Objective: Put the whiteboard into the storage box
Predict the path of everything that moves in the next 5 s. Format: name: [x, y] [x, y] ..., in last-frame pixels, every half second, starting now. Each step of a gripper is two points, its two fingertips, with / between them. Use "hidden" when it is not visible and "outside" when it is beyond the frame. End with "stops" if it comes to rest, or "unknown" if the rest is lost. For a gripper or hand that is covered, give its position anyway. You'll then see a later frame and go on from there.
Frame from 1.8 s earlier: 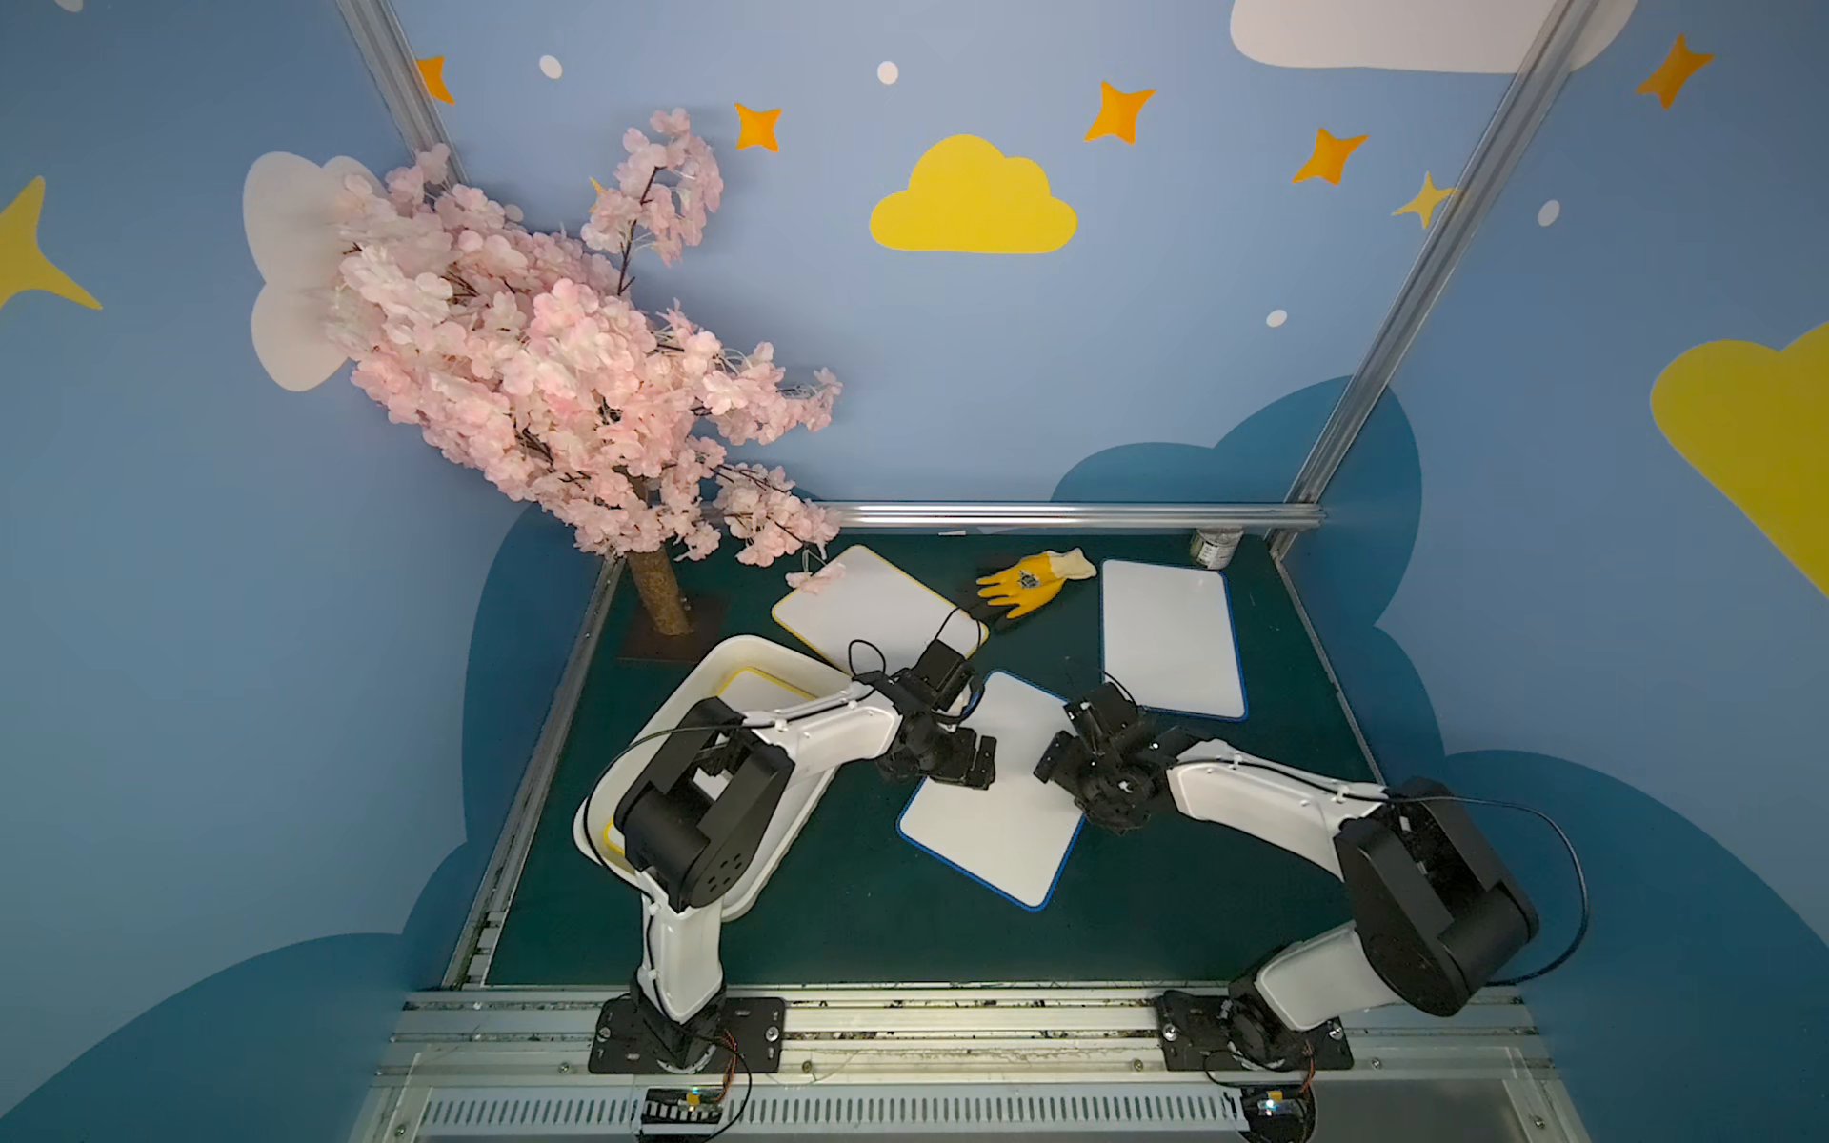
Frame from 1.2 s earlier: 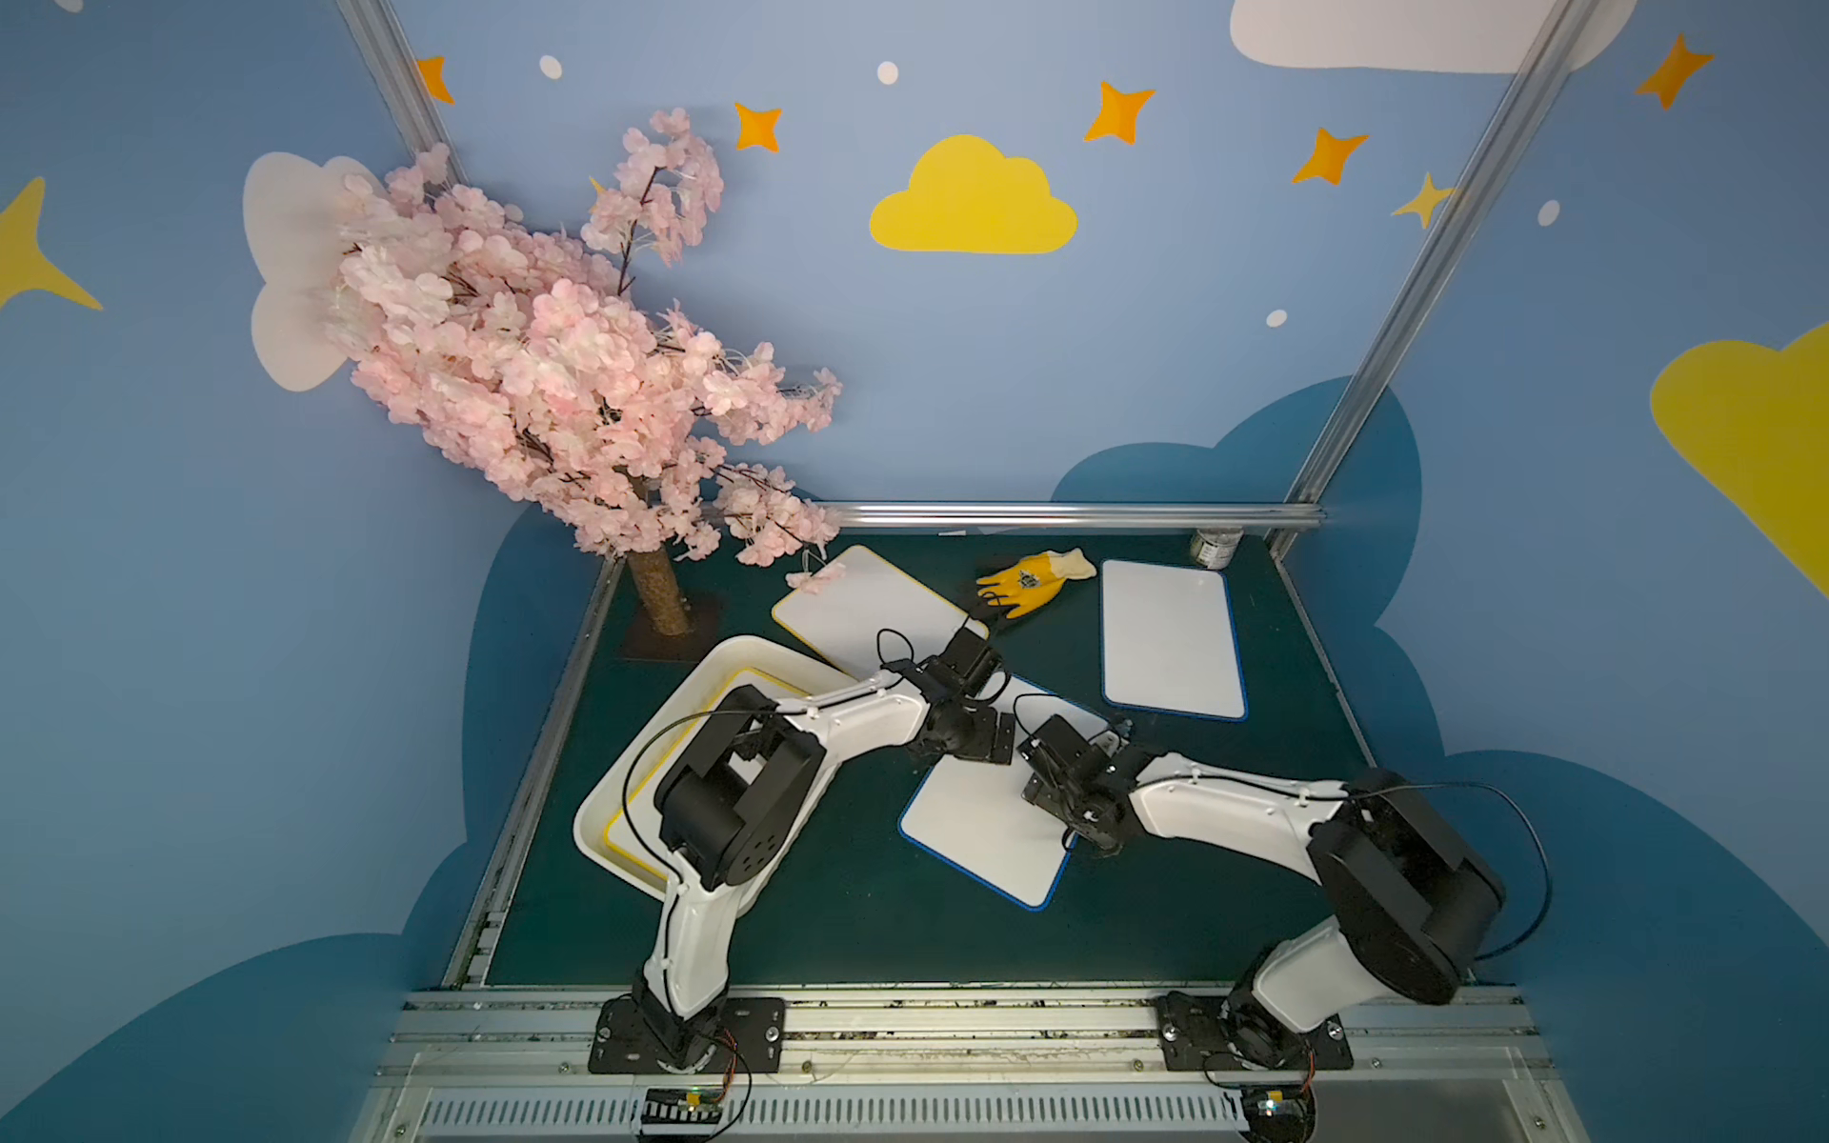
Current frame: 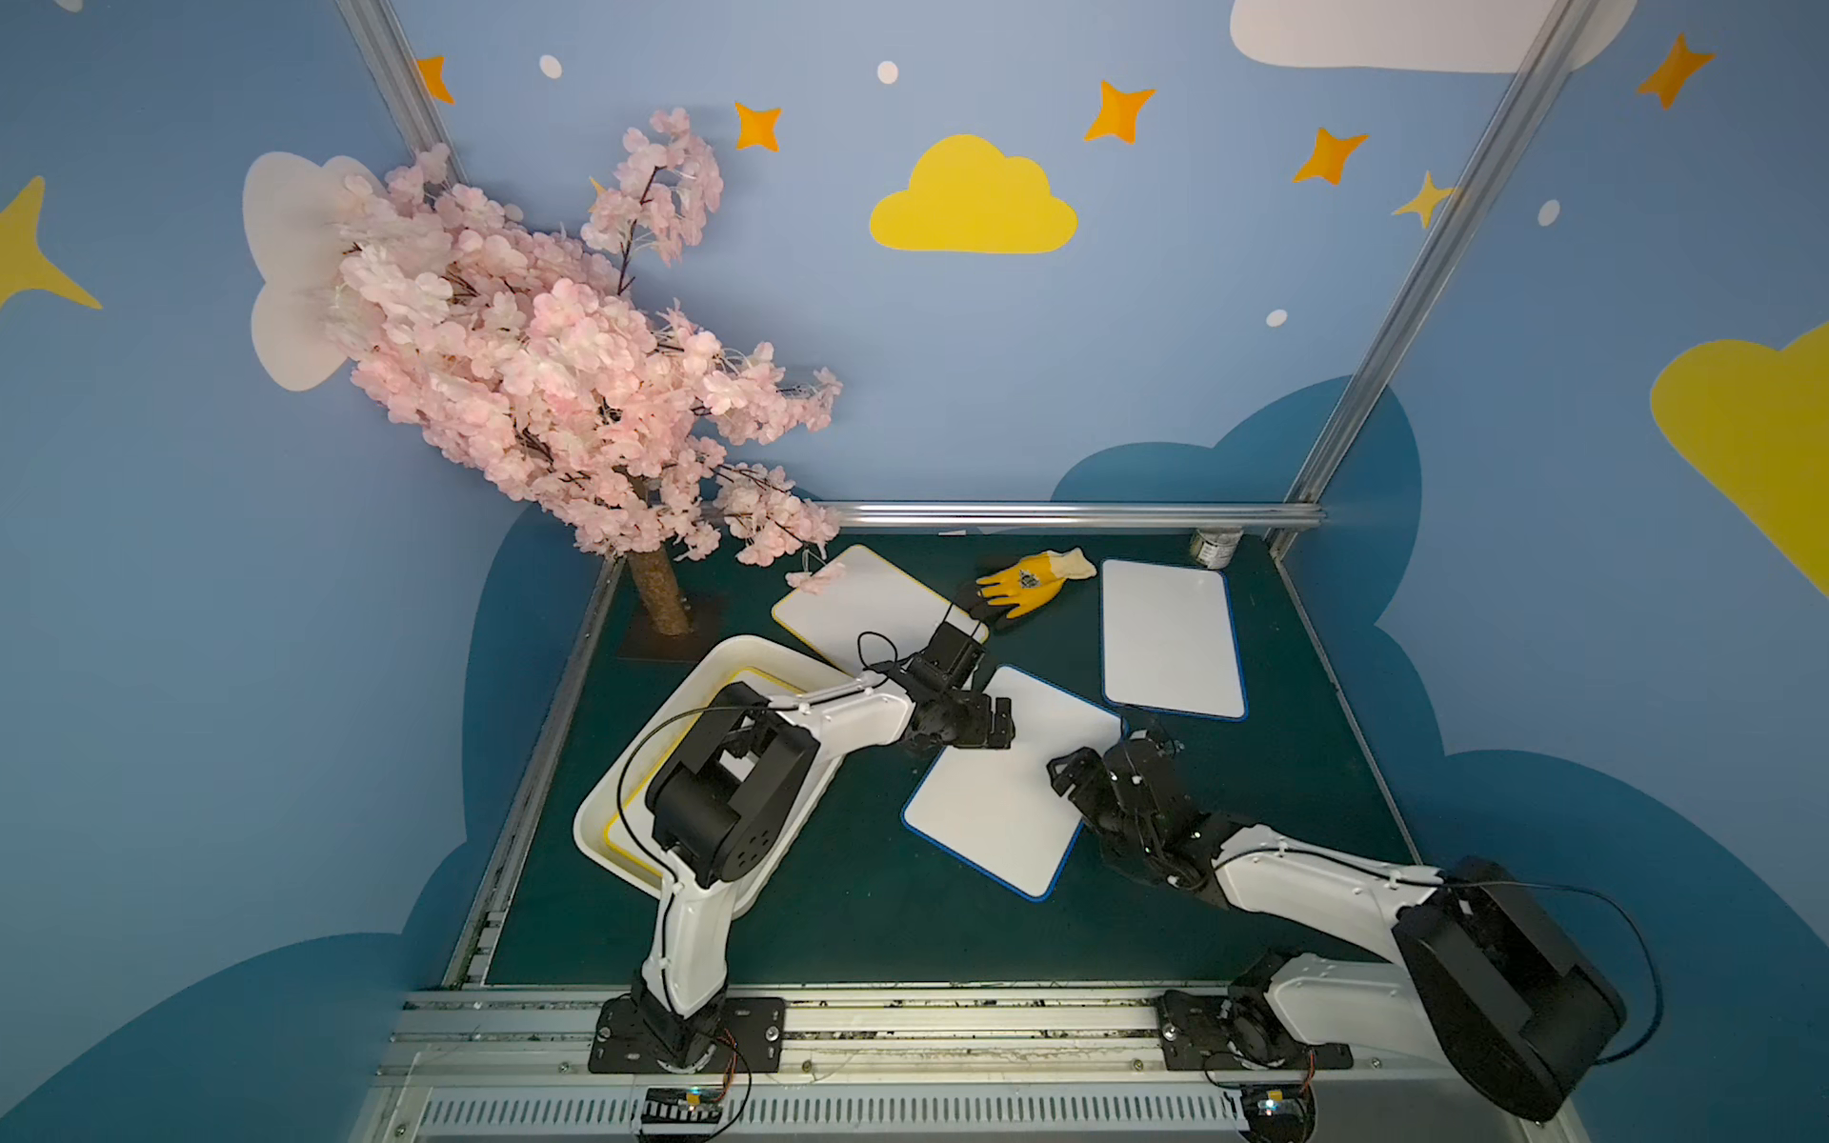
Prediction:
blue-rimmed whiteboard: [1012, 780] [1020, 780] [1026, 780] [1029, 777] [1052, 766] [1001, 723] [881, 697] [785, 708] [739, 736] [723, 763] [723, 767]
robot's left gripper: [952, 736]/[1014, 736] [960, 740]/[1020, 738] [961, 740]/[1021, 739] [964, 742]/[1024, 739] [955, 693]/[1021, 695] [847, 659]/[922, 668] [721, 636]/[795, 621] [681, 631]/[752, 607] [680, 631]/[750, 606] [682, 634]/[751, 608] [694, 645]/[762, 620]
robot's right gripper: [1049, 766]/[1085, 807] [1038, 778]/[1065, 813] [1051, 780]/[1062, 796] [1063, 784]/[1065, 788] [1083, 772]/[1084, 774] [1049, 731]/[1051, 732] [916, 692]/[918, 694] [809, 720]/[811, 722] [759, 737]/[761, 739] [738, 761]/[740, 763] [727, 749]/[746, 769]

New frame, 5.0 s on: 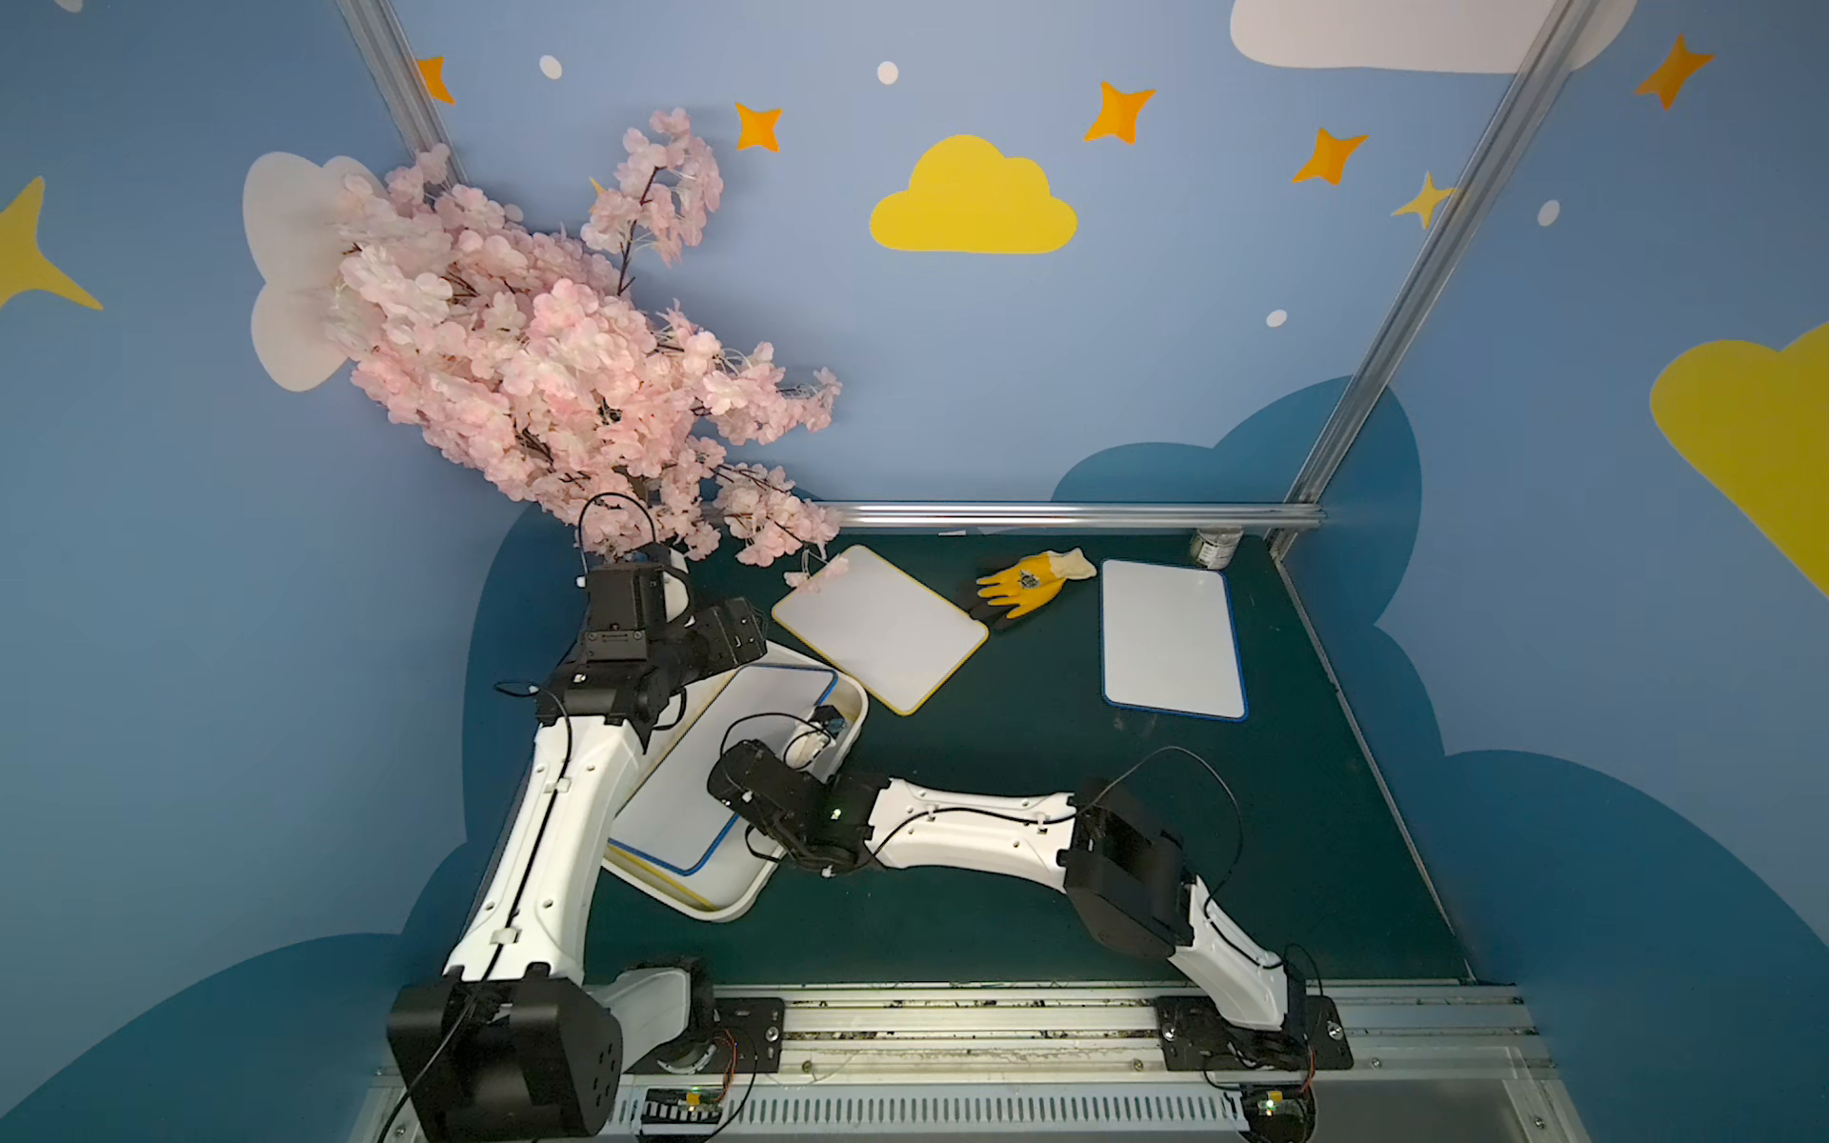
yellow-rimmed whiteboard: [880, 629] [880, 629] [880, 629] [880, 629] [880, 629] [880, 629] [880, 629] [880, 629] [885, 632] [925, 664] [980, 708]
robot's left gripper: [693, 644]/[761, 619] [700, 663]/[767, 638] [703, 672]/[770, 647] [759, 684]/[828, 673] [823, 686]/[889, 685] [947, 701]/[1015, 721] [927, 665]/[987, 675] [950, 656]/[1004, 665] [963, 666]/[1016, 677] [1003, 702]/[1058, 715] [1072, 766]/[1132, 785]
robot's right gripper: [727, 749]/[745, 768] [740, 755]/[780, 799] [768, 750]/[809, 798] [938, 700]/[993, 728] [1097, 653]/[1147, 683] [1146, 682]/[1196, 711] [1137, 697]/[1184, 726] [1126, 697]/[1171, 724] [1129, 693]/[1174, 721] [1148, 687]/[1192, 717] [1188, 674]/[1231, 712]

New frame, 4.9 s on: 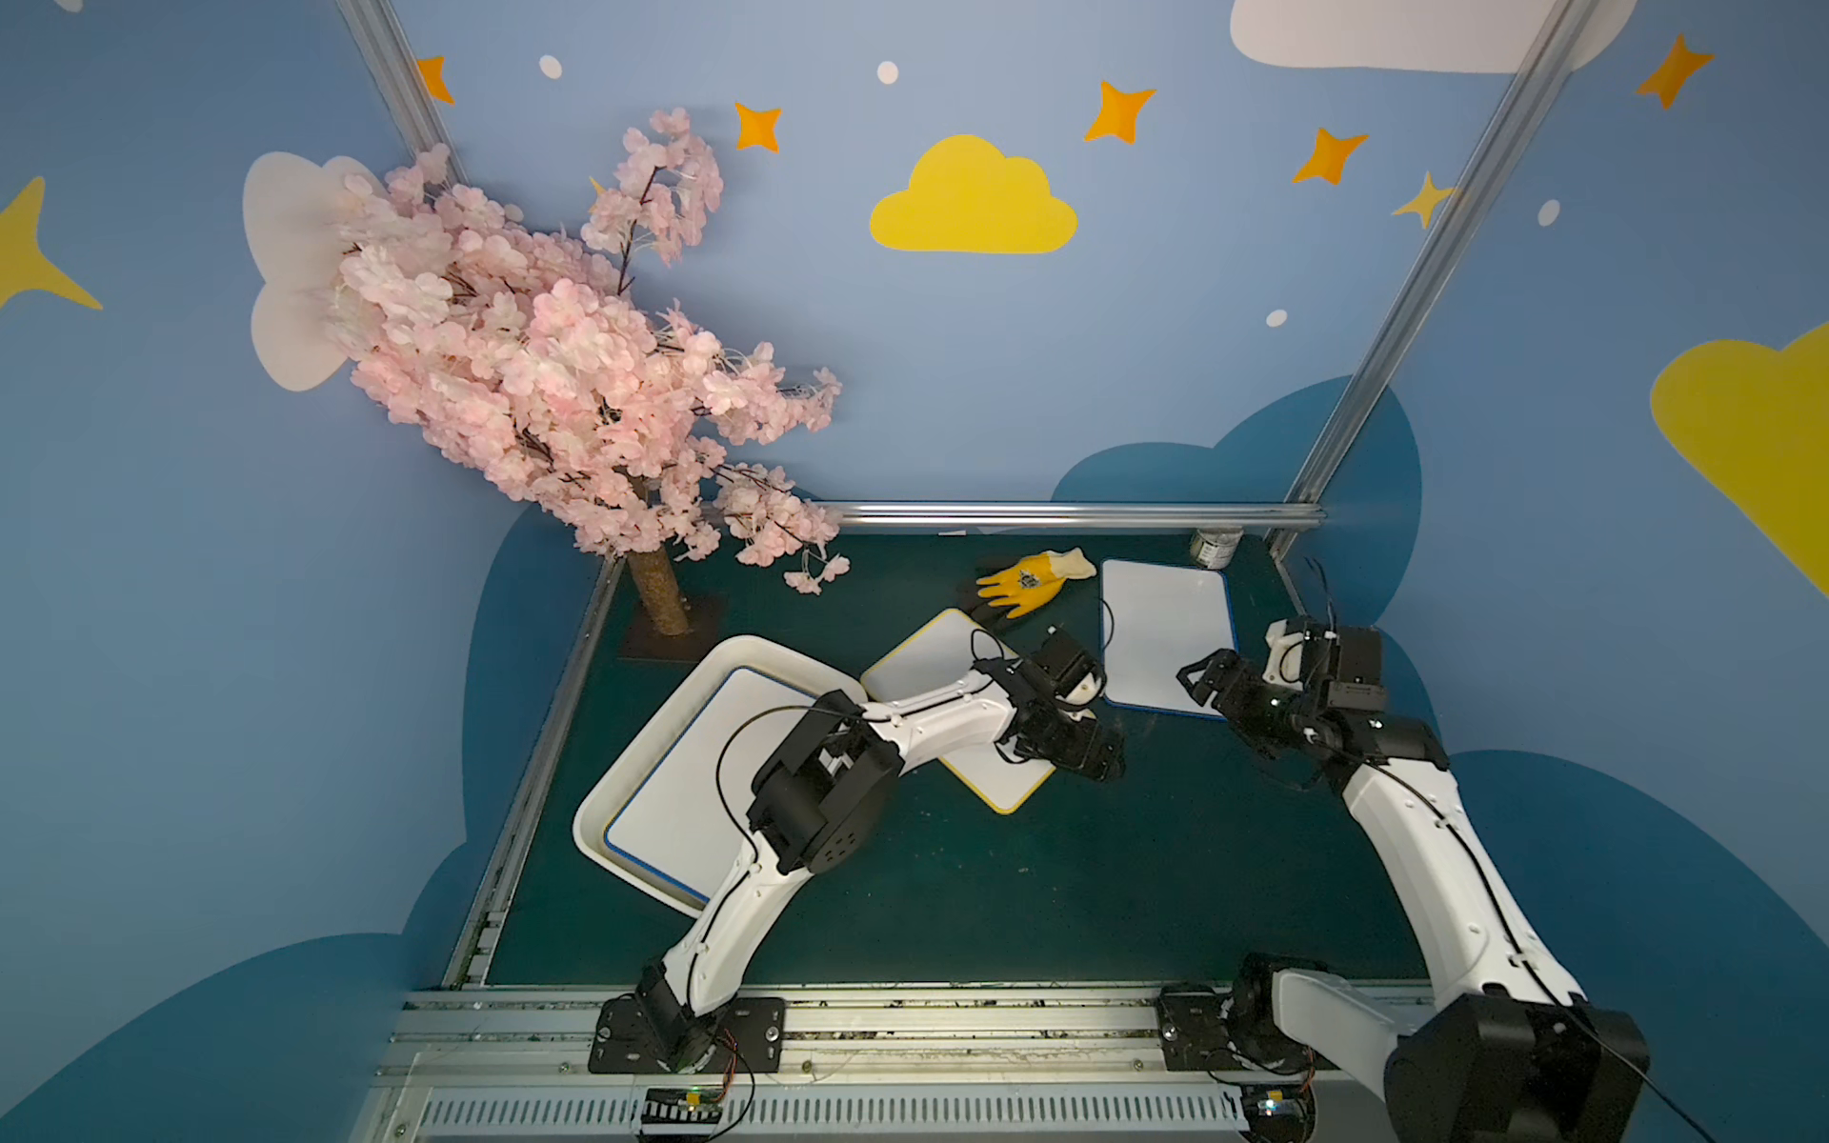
yellow-rimmed whiteboard: [977, 706] [996, 724] [1016, 742] stops
robot's left gripper: [1061, 754]/[1120, 771] [1082, 781]/[1143, 802] [972, 669]/[1031, 677] [941, 656]/[997, 663] [949, 652]/[1002, 658] [957, 657]/[1011, 662] [957, 672]/[1009, 675] [940, 677]/[993, 679] [927, 676]/[982, 677] [929, 682]/[985, 682] [929, 693]/[984, 690]
robot's right gripper: [1182, 673]/[1225, 710] [1210, 671]/[1251, 715] [1169, 710]/[1212, 756] [1108, 769]/[1154, 816] [1090, 782]/[1134, 832] [1081, 791]/[1124, 840] [1064, 780]/[1109, 825] [1062, 770]/[1101, 814] [1070, 752]/[1092, 795] [1084, 763]/[1096, 794] [1096, 749]/[1103, 769]

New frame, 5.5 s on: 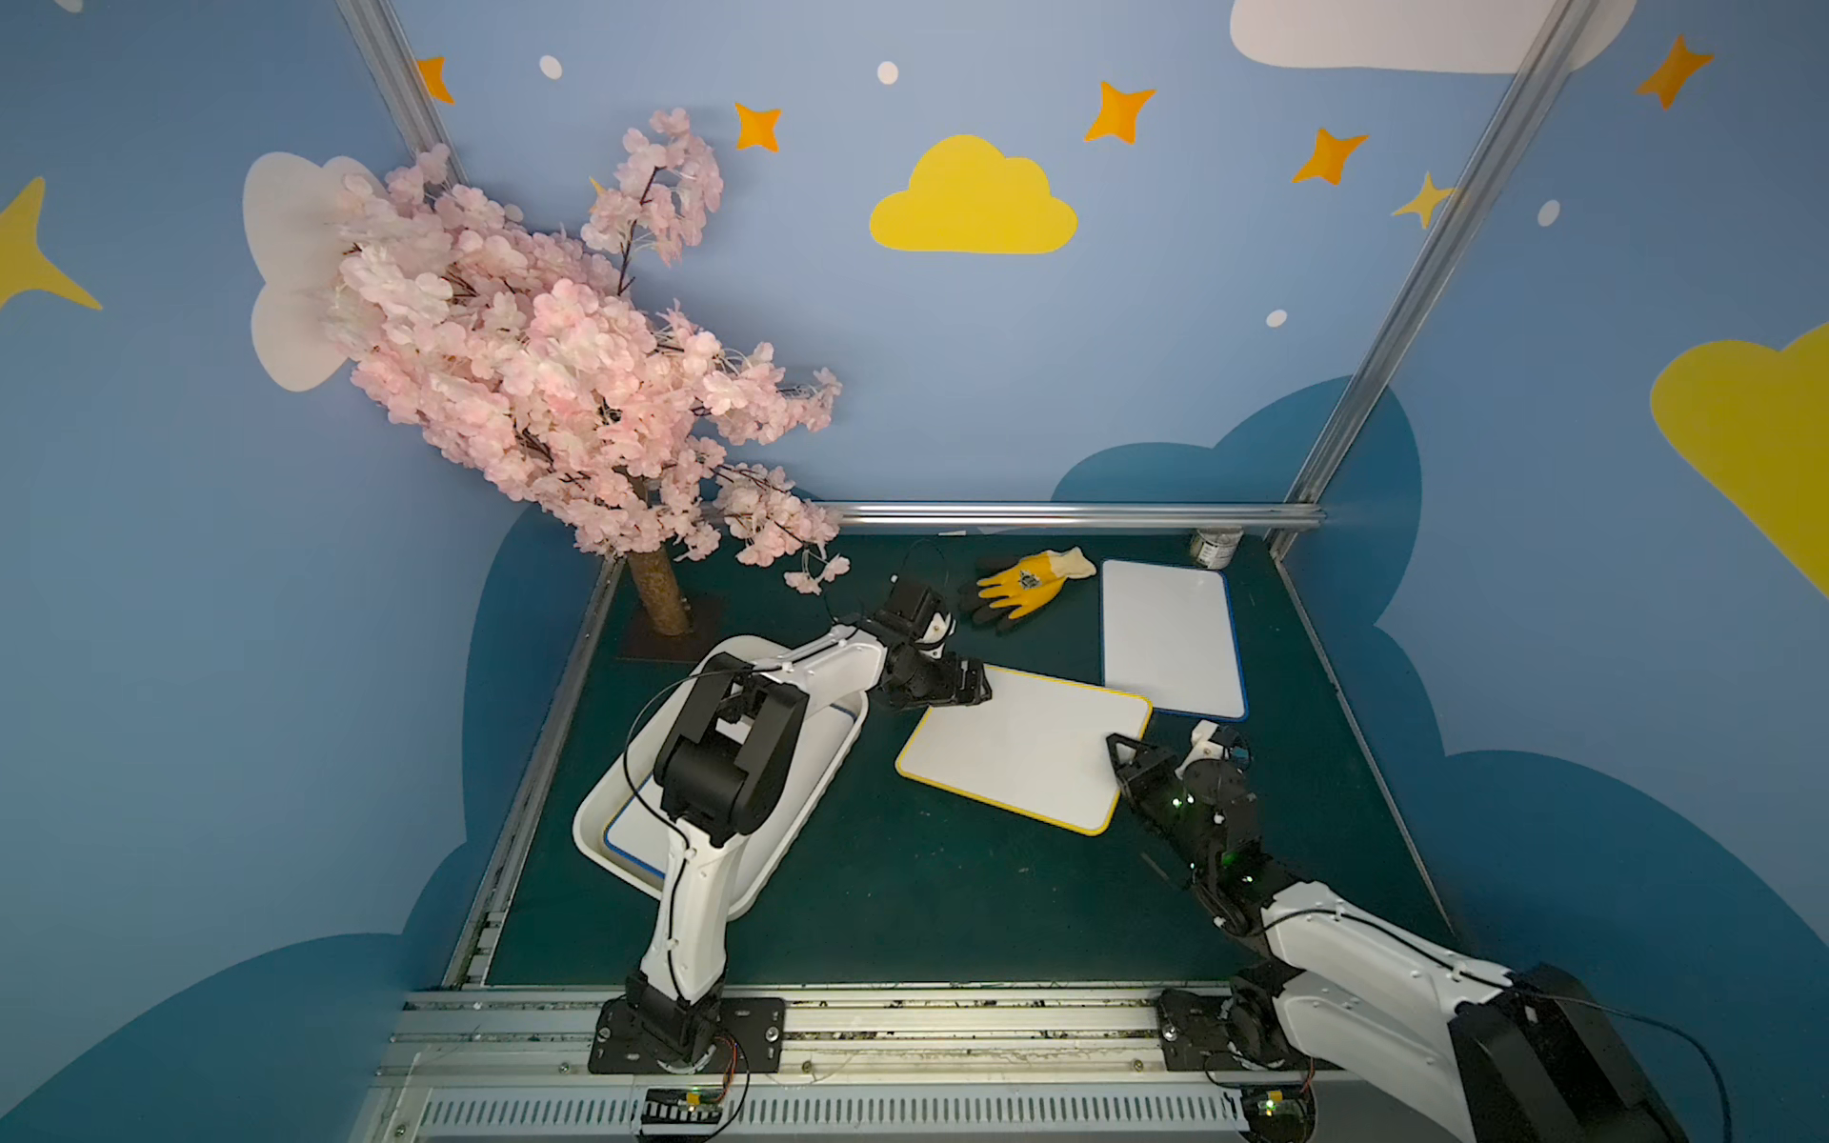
blue-rimmed whiteboard: [720, 777] [720, 777] [720, 777] [720, 777] [720, 777] [720, 777] [720, 777] [783, 763] [866, 746] [886, 754] [888, 754]
yellow-rimmed whiteboard: [1026, 746] [1030, 742] [1037, 732] [1046, 717] [1049, 718] [1052, 719] [1069, 712] [1129, 674] [1206, 634] [1197, 637] [1155, 628]
white storage box: [723, 774] [723, 774] [723, 774] [723, 774] [723, 774] [723, 774] [723, 774] [783, 757] [866, 743] [886, 749] [890, 750]
robot's left gripper: [933, 700]/[989, 696] [937, 709]/[994, 703] [930, 672]/[992, 660] [867, 672]/[929, 647] [817, 692]/[860, 662] [812, 689]/[836, 670] [833, 686]/[847, 676] [908, 697]/[919, 694] [1006, 747]/[1017, 749] [1000, 773]/[1050, 790] [957, 697]/[1025, 713]
robot's right gripper: [1111, 736]/[1114, 746] [1120, 724]/[1120, 726] [1124, 695]/[1126, 697] [1125, 682]/[1127, 683] [1122, 686]/[1124, 687] [1125, 687]/[1127, 688] [1148, 673]/[1150, 674] [1213, 637]/[1215, 638] [1285, 596]/[1288, 598] [1284, 597]/[1287, 599] [1268, 582]/[1270, 584]

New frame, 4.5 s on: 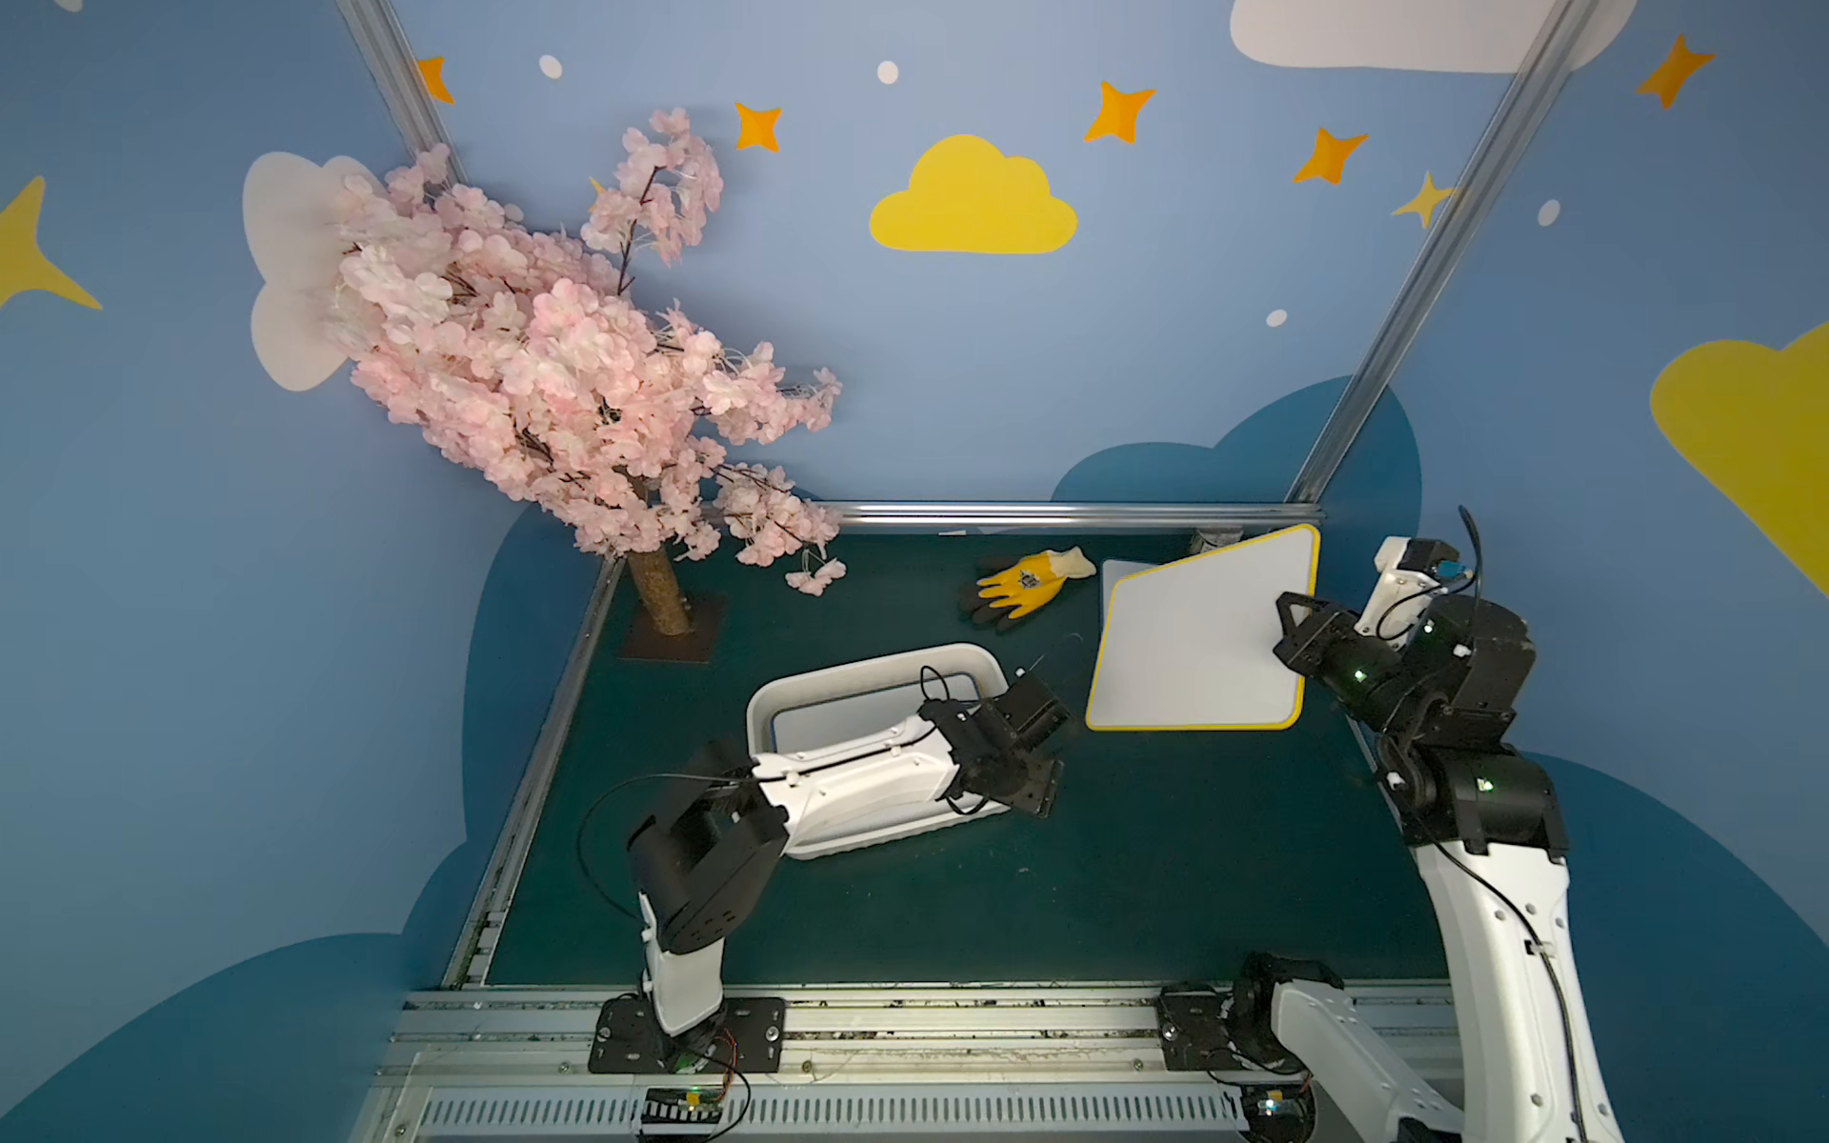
yellow-rimmed whiteboard: [1197, 637] [1155, 628] [1098, 646] [1023, 703] [967, 716] [910, 731] [895, 741] [897, 747] [895, 752] [893, 752] [878, 752]
robot's left gripper: [1000, 773]/[1050, 790] [956, 696]/[1024, 712] [891, 640]/[962, 661] [870, 650]/[935, 665] [860, 647]/[925, 661] [855, 646]/[920, 660] [853, 646]/[919, 659] [847, 647]/[914, 659] [839, 649]/[907, 660] [834, 650]/[902, 658] [816, 644]/[884, 649]
robot's right gripper: [1284, 597]/[1287, 599] [1268, 582]/[1270, 584] [1184, 598]/[1186, 599] [1103, 646]/[1104, 648] [1040, 658]/[1041, 660] [977, 676]/[978, 678] [964, 676]/[977, 692] [960, 673]/[994, 693] [989, 677]/[1035, 686] [997, 702]/[1025, 705] [973, 702]/[979, 702]

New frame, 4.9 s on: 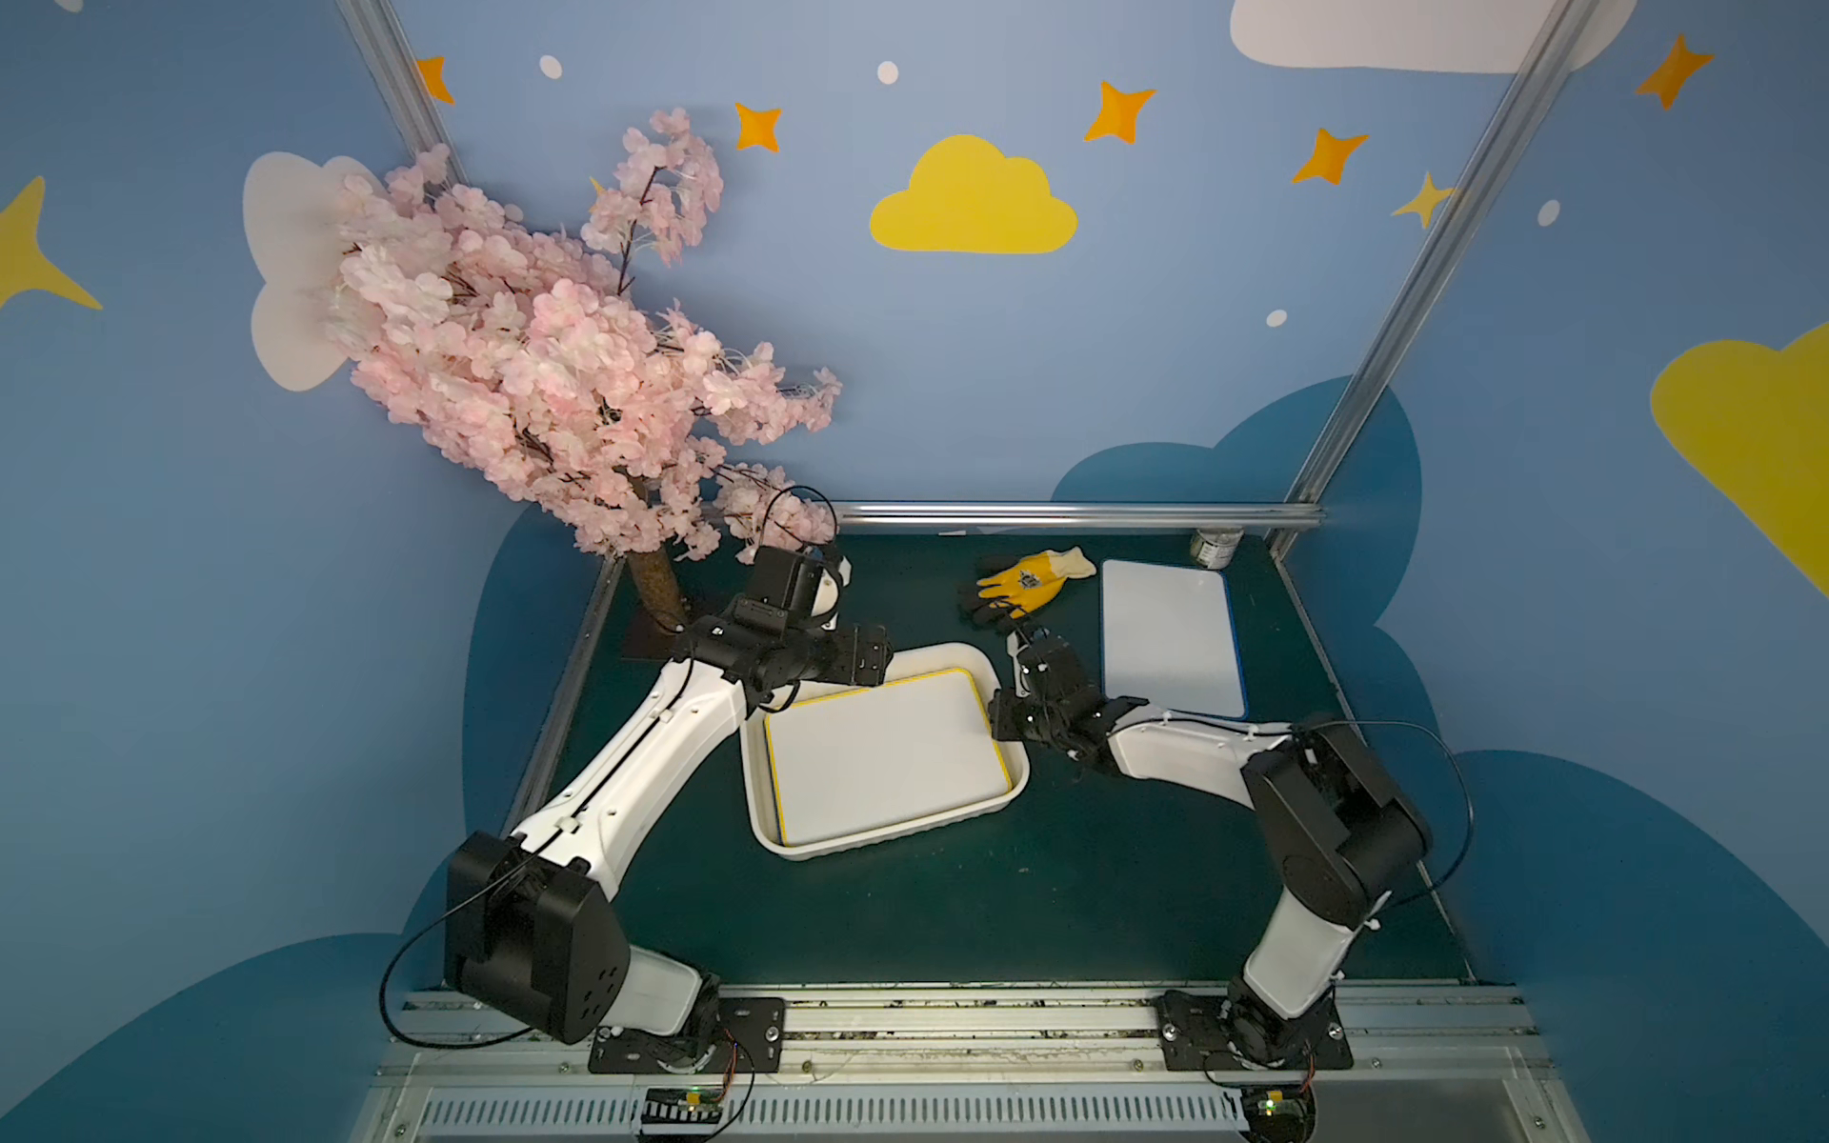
yellow-rimmed whiteboard: [886, 752] [845, 756] [804, 760] [772, 763] stops
white storage box: [883, 752] [842, 756] [801, 760] [769, 763] stops
robot's left gripper: [820, 646]/[888, 651] [776, 637]/[845, 632] [803, 643]/[871, 640] [891, 693]/[956, 707] [899, 699]/[964, 716] stops
robot's right gripper: [986, 706]/[994, 706] [882, 684]/[891, 684] [981, 623]/[1019, 629] [1136, 658]/[1176, 683] [1148, 681]/[1187, 707] [1125, 687]/[1166, 710] [1071, 684]/[1114, 700] [1032, 682]/[1072, 696] [1107, 648]/[1147, 670] [1216, 670]/[1252, 706] [1176, 664]/[1215, 692]

